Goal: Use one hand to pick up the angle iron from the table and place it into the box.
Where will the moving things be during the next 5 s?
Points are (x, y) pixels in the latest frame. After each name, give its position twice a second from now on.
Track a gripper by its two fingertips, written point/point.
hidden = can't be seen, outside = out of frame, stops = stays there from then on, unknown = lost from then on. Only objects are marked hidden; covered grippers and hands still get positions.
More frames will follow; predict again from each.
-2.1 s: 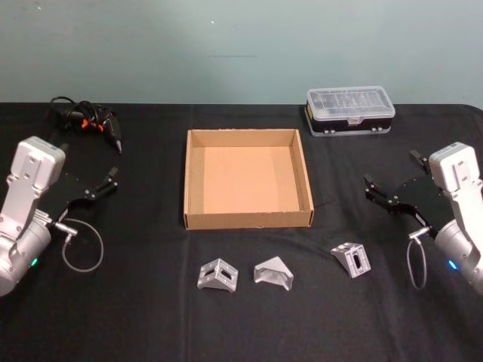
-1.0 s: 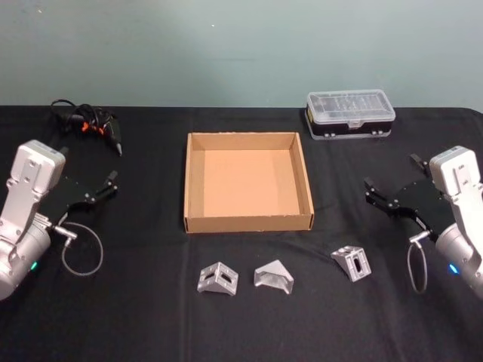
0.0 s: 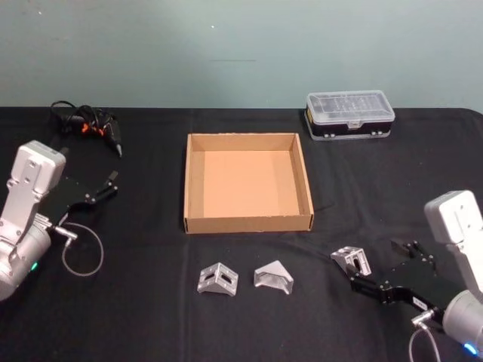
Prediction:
silver angle bracket: (352, 260) (352, 260) (352, 260) (352, 260) (352, 260) (354, 261) (355, 255) (341, 218) (315, 178) (285, 148) (274, 157)
robot's right gripper: (352, 267)/(394, 241) (341, 261)/(383, 240) (336, 260)/(376, 240) (326, 254)/(366, 235) (325, 255)/(365, 236) (330, 252)/(359, 239) (336, 249)/(354, 241) (329, 211)/(348, 202) (291, 165)/(308, 156) (269, 145)/(285, 137) (260, 153)/(277, 146)

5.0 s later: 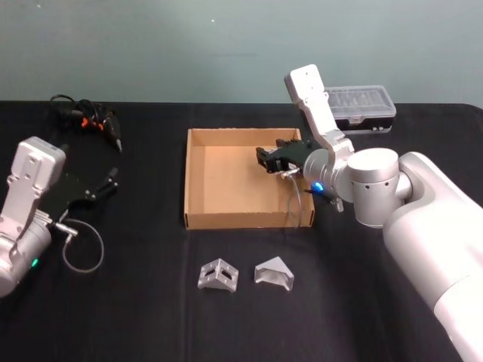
silver angle bracket: (274, 157) (275, 170) stops
silver angle bracket: (274, 275) (274, 275) (274, 275) (274, 275) (274, 275) (274, 275) (274, 275) (274, 275) (274, 275) (271, 279) (267, 282)
robot's right gripper: (260, 153)/(277, 146) (256, 155)/(283, 143) (254, 157)/(290, 140) (267, 194)/(304, 167) (278, 247)/(312, 213) (270, 287)/(300, 249) (261, 292)/(291, 255) (255, 293)/(285, 258) (254, 293)/(284, 259) (260, 285)/(277, 266) (266, 280)/(273, 272)

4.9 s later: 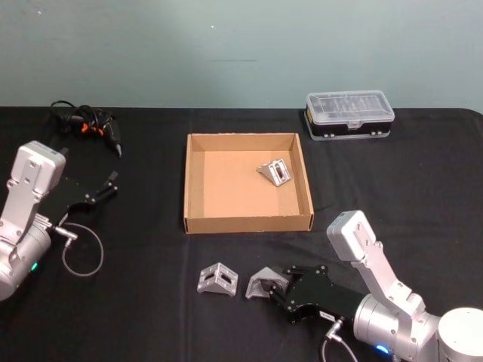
silver angle bracket: (266, 284) (268, 272) (273, 226) (264, 193) (254, 179) (244, 172) (239, 169) (235, 167) (232, 165) (224, 165) (226, 167)
robot's right gripper: (265, 280)/(274, 271) (271, 270)/(275, 265) (278, 226)/(283, 220) (267, 182)/(272, 176) (258, 173)/(263, 169) (247, 167)/(252, 164) (242, 166)/(247, 164) (241, 160)/(246, 158) (232, 163)/(252, 156) (226, 167)/(260, 154) (226, 167)/(259, 153)

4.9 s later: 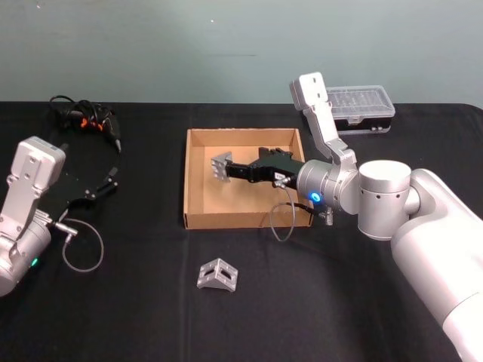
silver angle bracket: (223, 167) (238, 167) (232, 173) stops
robot's right gripper: (226, 167)/(260, 154) (241, 168)/(270, 135) (248, 162)/(271, 122) (245, 171)/(273, 131) (249, 195)/(282, 157) (244, 242)/(274, 200) (225, 285)/(245, 237) (223, 293)/(238, 245) (214, 290)/(228, 242) (208, 290)/(222, 243) (204, 286)/(218, 241)

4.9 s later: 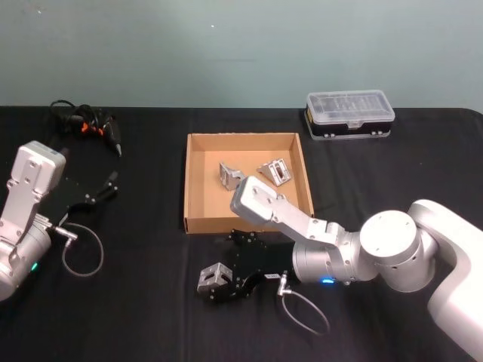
silver angle bracket: (218, 277) (218, 277) (219, 270) (217, 259) (222, 221) (243, 176) (259, 176) (264, 181) (265, 184) (264, 188) (264, 191)
robot's right gripper: (204, 287)/(219, 242) (204, 285)/(218, 242) (206, 275)/(215, 251) (207, 273)/(214, 253) (208, 222)/(218, 201) (230, 174)/(242, 158) (247, 176)/(259, 162) (250, 181)/(263, 168) (247, 183)/(265, 165) (242, 188)/(270, 160) (256, 174)/(289, 147)

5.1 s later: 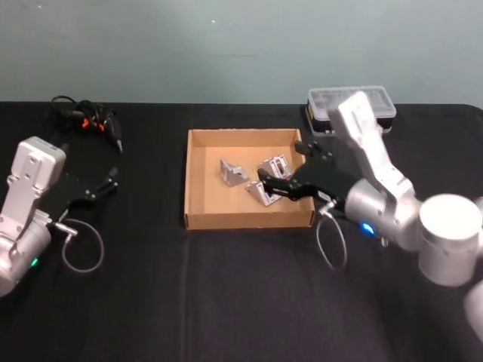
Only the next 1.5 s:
robot's right gripper: (261, 175)/(296, 148) (303, 184)/(345, 161) stops

